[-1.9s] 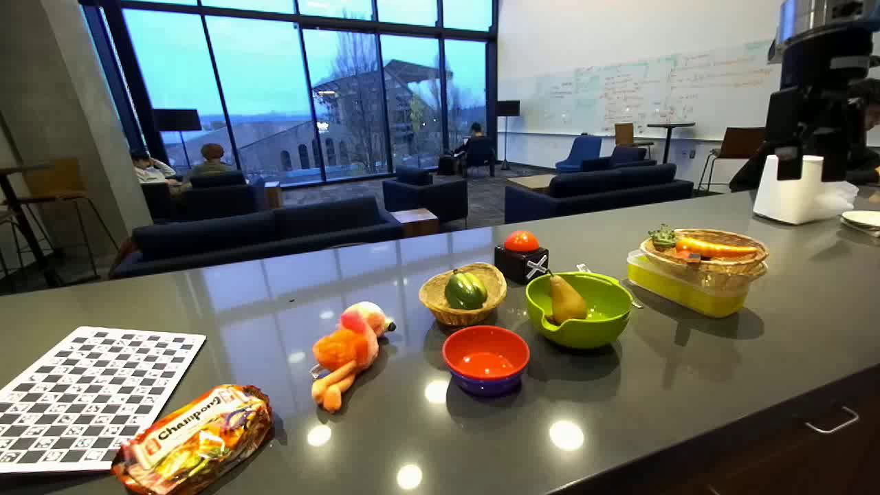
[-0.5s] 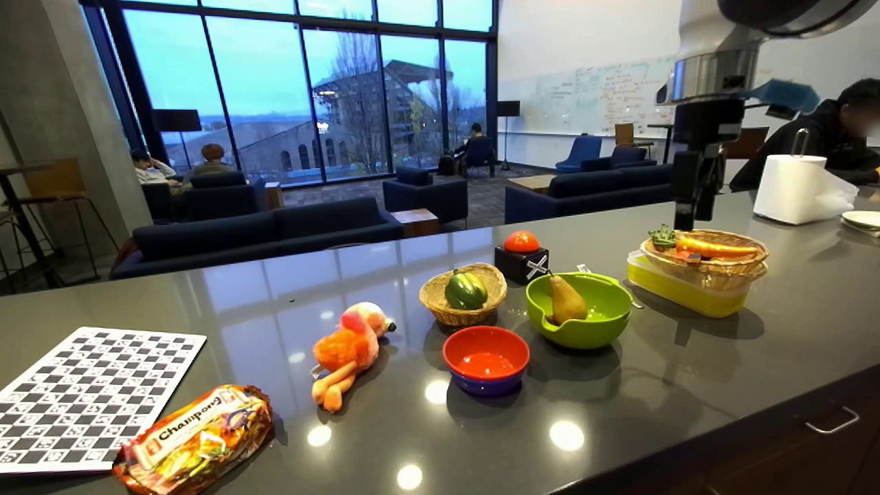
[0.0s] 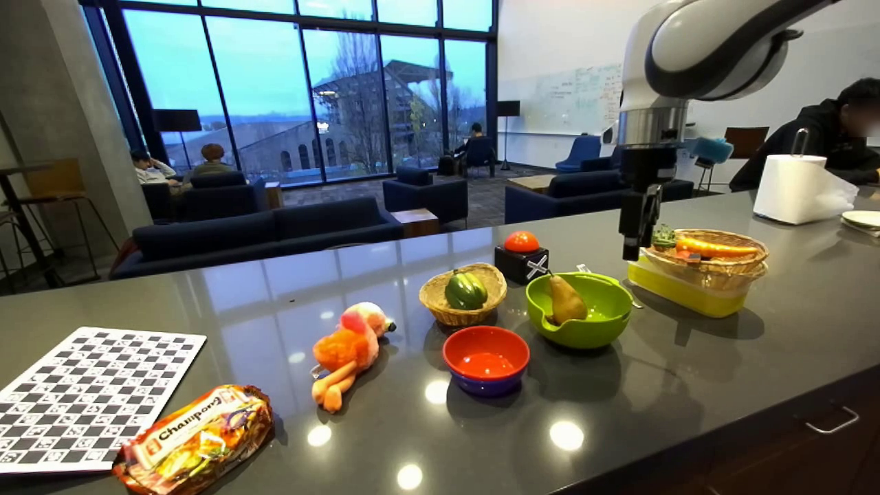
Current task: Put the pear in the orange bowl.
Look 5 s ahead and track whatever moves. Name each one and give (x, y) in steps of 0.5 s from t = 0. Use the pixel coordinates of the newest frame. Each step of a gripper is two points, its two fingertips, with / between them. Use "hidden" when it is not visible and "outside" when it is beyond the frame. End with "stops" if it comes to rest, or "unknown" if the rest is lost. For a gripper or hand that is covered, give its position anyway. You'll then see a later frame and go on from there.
gripper: (643, 249)/(631, 261) (603, 263)/(593, 275) (587, 269)/(579, 283) (586, 268)/(578, 282) (568, 269)/(560, 281) (562, 272)/(556, 284) (571, 279)/(566, 291) (565, 283)/(564, 296) (560, 286)/(559, 298) (554, 291)/(552, 300) (552, 296)/(552, 298)

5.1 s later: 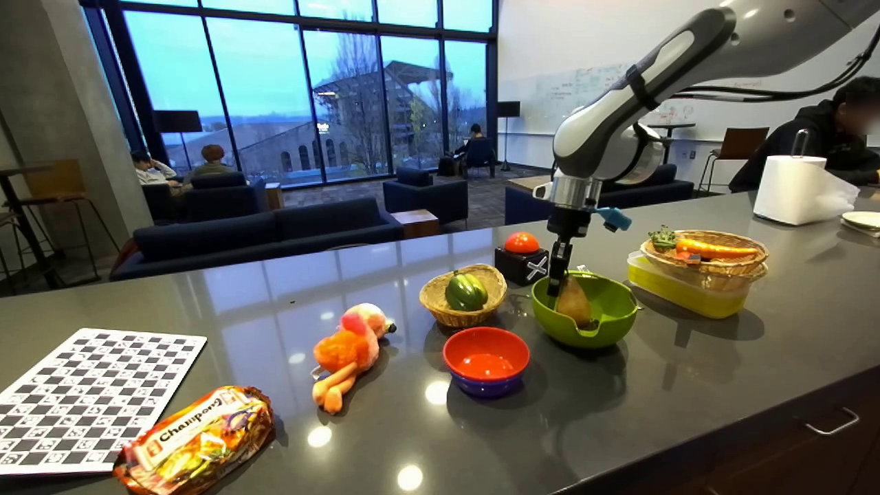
gripper: (552, 296)/(552, 297) (558, 295)/(555, 299) (574, 294)/(562, 305) (582, 292)/(564, 304) (586, 291)/(567, 303) (586, 294)/(570, 304) (580, 295)/(572, 301) (583, 290)/(568, 300) (581, 289)/(566, 301) (577, 296)/(566, 305) (572, 297)/(563, 303)

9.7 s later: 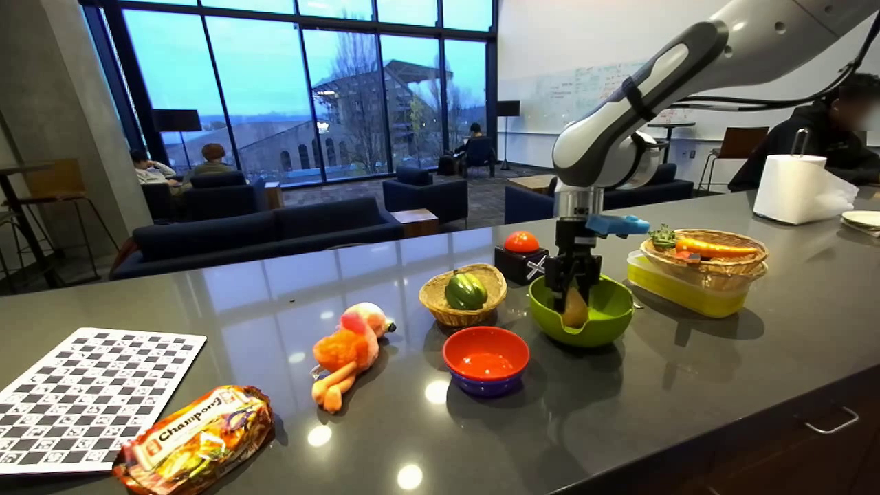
yellow-brown pear: (573, 307) (567, 300) (564, 292) (561, 284) (555, 280) (542, 288) (525, 295) (508, 302) (502, 317) (497, 332) (494, 339)
gripper: (582, 309)/(561, 313) (574, 301)/(553, 305) (577, 290)/(556, 296) (574, 277)/(554, 286) (563, 273)/(545, 285) (548, 282)/(532, 296) (524, 287)/(510, 303) (511, 291)/(498, 307) (506, 309)/(493, 326) (500, 321)/(488, 339) (498, 331)/(485, 349)

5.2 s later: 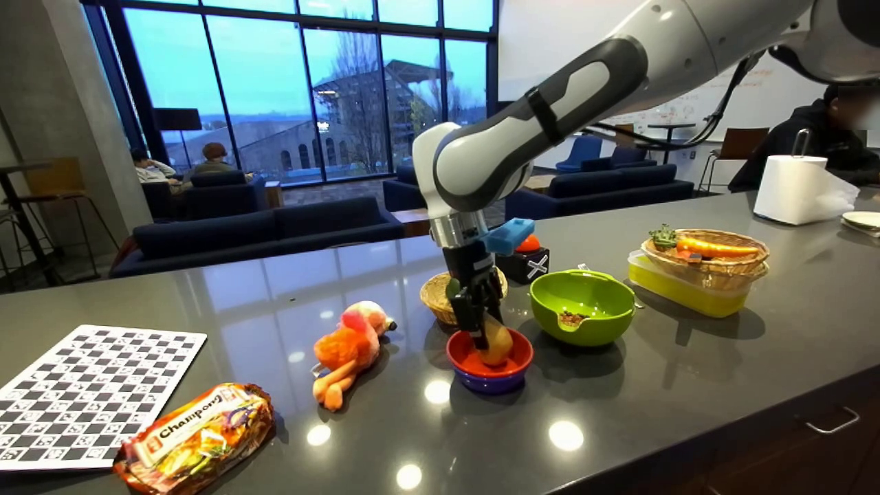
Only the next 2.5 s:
gripper: (497, 329)/(483, 349) (491, 319)/(473, 342) (480, 289)/(462, 312) (482, 252)/(463, 272) (513, 230)/(488, 242) (555, 214)/(527, 221)

